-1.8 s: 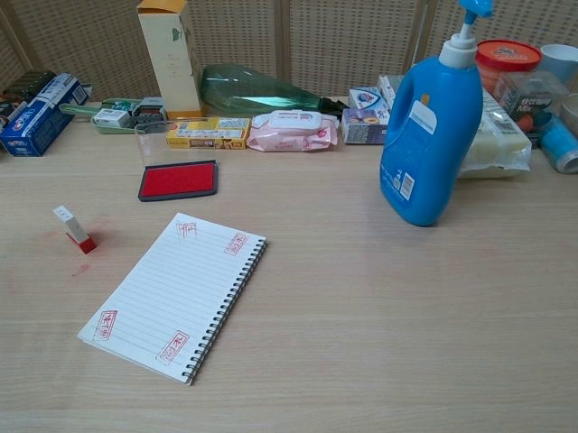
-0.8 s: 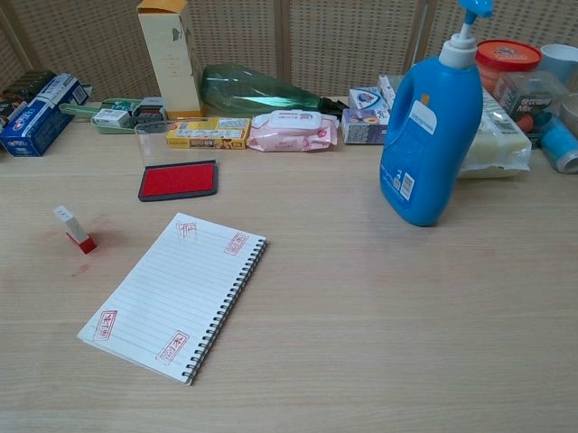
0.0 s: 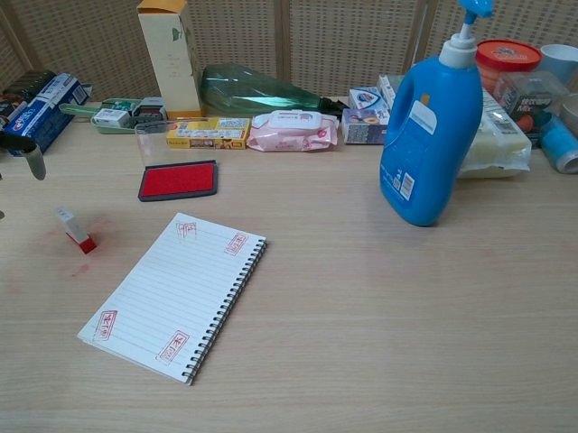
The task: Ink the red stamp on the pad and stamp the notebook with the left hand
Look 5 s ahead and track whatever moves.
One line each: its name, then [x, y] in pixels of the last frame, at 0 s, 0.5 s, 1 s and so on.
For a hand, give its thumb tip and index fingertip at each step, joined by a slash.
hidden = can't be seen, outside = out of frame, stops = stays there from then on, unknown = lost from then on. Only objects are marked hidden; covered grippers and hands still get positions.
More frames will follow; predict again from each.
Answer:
white and red stamp: [76, 230] [76, 230] [76, 230] [77, 229] [79, 226] [83, 206] [106, 167] [135, 164] [148, 168] [149, 169] [148, 152]
left robot hand: [3, 215]/[41, 178] [32, 217]/[61, 193] [50, 220]/[73, 202] [61, 222]/[79, 208] [62, 221]/[75, 212] [62, 200]/[71, 194] [89, 157]/[97, 154] [124, 154]/[132, 153] [139, 159]/[147, 158] [141, 161]/[149, 160] [135, 143]/[144, 140]

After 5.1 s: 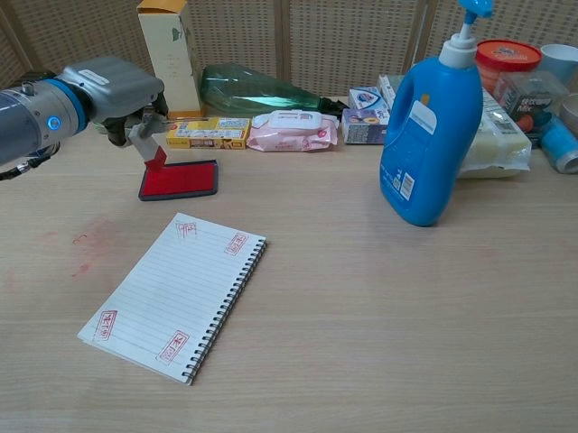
white and red stamp: [147, 148] [162, 189] [158, 233] [161, 255] [170, 261] [173, 262] [167, 242] [118, 193] [82, 207] [77, 224] [88, 236]
left robot hand: [134, 139]/[143, 135] [146, 173]/[156, 172] [142, 218]/[153, 219] [146, 241]/[156, 243] [157, 253]/[167, 256] [161, 257]/[171, 260] [151, 230]/[161, 232] [99, 179]/[111, 179] [64, 195]/[76, 196] [60, 211]/[71, 212] [68, 217]/[84, 211]

